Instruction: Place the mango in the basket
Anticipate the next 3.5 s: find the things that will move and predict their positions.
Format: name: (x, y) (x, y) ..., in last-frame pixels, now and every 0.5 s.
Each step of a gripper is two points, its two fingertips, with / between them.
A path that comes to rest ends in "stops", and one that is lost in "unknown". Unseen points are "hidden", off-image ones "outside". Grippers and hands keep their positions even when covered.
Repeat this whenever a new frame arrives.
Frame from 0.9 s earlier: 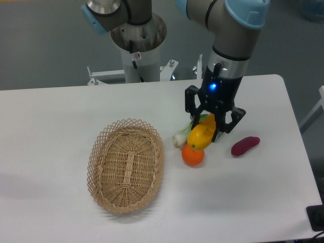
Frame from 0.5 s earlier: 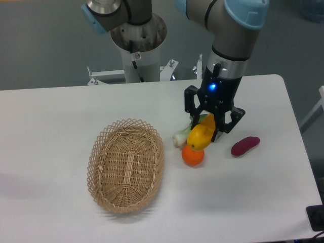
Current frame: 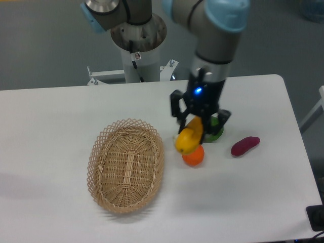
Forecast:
yellow mango: (190, 136) (145, 159) (138, 163) (131, 166) (128, 169) stops
gripper: (201, 140)/(184, 133) (155, 161)/(140, 156) (139, 173)/(126, 167) (134, 174)/(123, 167) (136, 177)/(115, 163) (152, 187)/(126, 175) (212, 168)/(180, 154) (251, 137)/(222, 118)

